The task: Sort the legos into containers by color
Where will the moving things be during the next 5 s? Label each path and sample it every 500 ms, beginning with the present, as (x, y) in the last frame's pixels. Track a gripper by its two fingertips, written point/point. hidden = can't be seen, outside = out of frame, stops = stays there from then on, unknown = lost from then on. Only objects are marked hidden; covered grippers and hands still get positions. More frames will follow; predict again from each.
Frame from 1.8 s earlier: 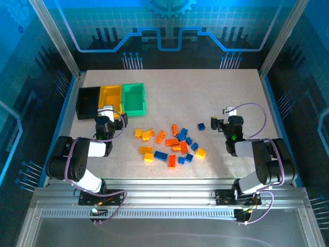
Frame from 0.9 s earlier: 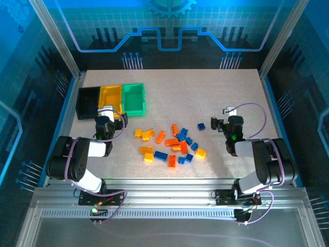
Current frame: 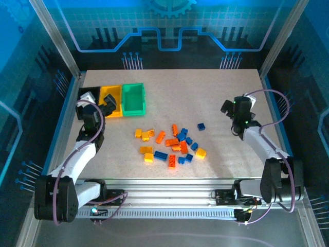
black bin: (88, 103) (88, 103) (88, 103) (109, 105) (132, 106) (140, 109) stops
yellow bin: (111, 101) (111, 101) (111, 101) (131, 104) (154, 105) (163, 109) stops
green bin: (134, 99) (134, 99) (134, 99) (154, 102) (177, 104) (187, 109) (187, 109) (186, 109) stops
robot's left gripper: (91, 105)/(107, 96) (104, 92)/(117, 85) (113, 100)/(124, 97) (124, 102)/(128, 102) (163, 106)/(166, 106) (171, 110)/(178, 109) (168, 100)/(186, 96) (147, 112)/(165, 109) (143, 115)/(160, 111) (142, 116)/(160, 112) (138, 116)/(154, 111)
robot's right gripper: (228, 105)/(245, 113) (205, 109)/(222, 114) (203, 114)/(221, 118) (206, 113)/(223, 118) (208, 115)/(225, 120) (210, 117)/(227, 123) (209, 122)/(224, 127) (200, 127)/(212, 128) (199, 123)/(210, 124) (198, 117)/(209, 118) (195, 127)/(210, 127)

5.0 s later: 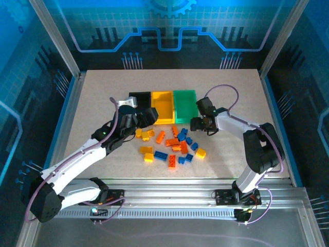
robot's left gripper: (138, 116)/(154, 111) (134, 119)/(149, 112) (133, 122)/(147, 115) (133, 131)/(149, 124) (134, 134)/(150, 127) (136, 135)/(151, 128) (136, 136)/(151, 128) (137, 136)/(152, 129) (136, 138)/(151, 130) (132, 139)/(147, 131) (140, 141)/(155, 137)
robot's right gripper: (195, 127)/(210, 127) (196, 128)/(206, 128) (199, 128)/(206, 128) (185, 108)/(193, 108) (183, 118)/(196, 119) (185, 136)/(194, 135) (186, 141)/(193, 139) (189, 136)/(192, 135) (184, 108)/(188, 108) (182, 107)/(193, 108) (187, 116)/(198, 117)

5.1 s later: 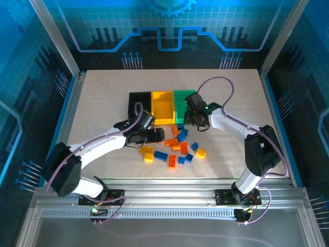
long orange brick: (160, 137) (160, 137) hidden hidden hidden (164, 111) stops
small yellow brick: (200, 153) (200, 153) (200, 153) (200, 153) (200, 153) (201, 153) (201, 152) (201, 152) (202, 151) hidden (136, 113)
robot's left gripper: (146, 138)/(161, 136) (155, 136)/(164, 138) (158, 137)/(161, 137) (162, 116)/(166, 116) (162, 105)/(165, 105) (156, 104)/(172, 103) (145, 127)/(163, 126) (139, 129)/(157, 127) (129, 133)/(146, 129) (120, 141)/(138, 136) (117, 144)/(135, 138)
robot's right gripper: (188, 119)/(200, 121) (194, 124)/(206, 126) (196, 123)/(208, 125) (199, 125)/(211, 127) (203, 131)/(215, 134) (202, 139)/(215, 142) (196, 152)/(210, 154) (197, 153)/(208, 154) (190, 140)/(199, 141) (146, 115)/(153, 113) (132, 109)/(143, 108)

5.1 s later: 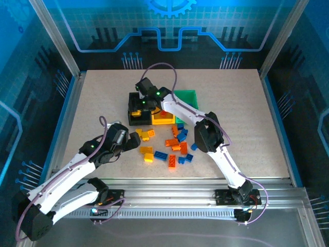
small blue brick: (194, 147) (194, 147) (194, 147) (194, 147) hidden hidden hidden hidden (182, 106) stops
robot's left gripper: (117, 144)/(135, 138) (118, 141)/(136, 135) (123, 140)/(140, 133) (134, 142)/(150, 137) (134, 145)/(150, 140) (134, 146)/(150, 140) (133, 146)/(150, 141) (133, 144)/(149, 140) (146, 142)/(163, 143) (152, 147)/(167, 150) (142, 156)/(155, 157)
robot's right gripper: (132, 109)/(143, 108) (141, 108)/(154, 107) (172, 129)/(185, 127) (187, 139)/(199, 140) (191, 143)/(200, 145) (196, 146)/(200, 147) (186, 112)/(191, 113) (181, 108)/(192, 109) (190, 119)/(201, 121) (197, 131)/(208, 133) (196, 131)/(208, 133)

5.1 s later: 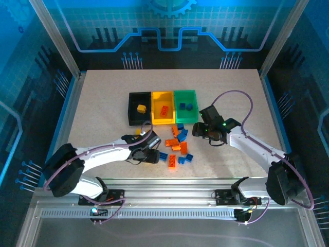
small yellow brick: (149, 158) (148, 159) hidden hidden (138, 116) (138, 115) hidden hidden hidden (137, 115) (137, 116)
robot's left gripper: (143, 156)/(155, 158) (145, 155)/(152, 156) (137, 121)/(145, 120) (134, 108)/(141, 106) (135, 111)/(153, 107) (135, 148)/(152, 148) (138, 150)/(154, 150) (140, 149)/(150, 149) (133, 116)/(144, 113) (135, 103)/(149, 101) (136, 103)/(153, 98)
robot's right gripper: (196, 131)/(208, 133) (197, 130)/(209, 133) (199, 130)/(210, 133) (201, 131)/(212, 134) (200, 133)/(212, 136) (200, 136)/(211, 139) (200, 136)/(212, 139) (200, 137)/(212, 140) (200, 136)/(212, 139) (200, 136)/(212, 140) (192, 139)/(204, 141)

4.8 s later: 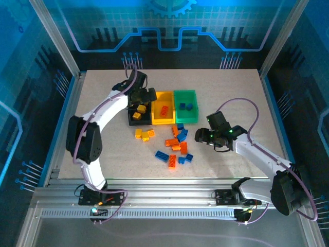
small orange brick: (176, 148) (176, 148) (176, 148) (175, 149) (175, 138) hidden hidden hidden hidden (169, 111) hidden
long orange brick: (184, 148) (184, 148) (184, 148) (185, 147) (190, 146) (192, 145) (192, 145) (193, 145) (194, 144) (195, 144) (176, 122)
robot's left gripper: (135, 101)/(151, 97) (137, 127)/(153, 123) (127, 138)/(144, 134) (126, 140)/(142, 135) (125, 140)/(141, 135) (125, 143)/(141, 138) (125, 146)/(141, 140) (126, 146)/(142, 140) (128, 147)/(144, 141) stops
robot's right gripper: (198, 137)/(210, 140) (177, 143)/(189, 142) (171, 144)/(181, 143) (169, 149)/(179, 147) (171, 147)/(178, 145) (161, 110)/(168, 110) (159, 106)/(170, 105) (180, 130)/(193, 130) (186, 144)/(198, 143) (190, 143)/(196, 143) (173, 120)/(179, 120)

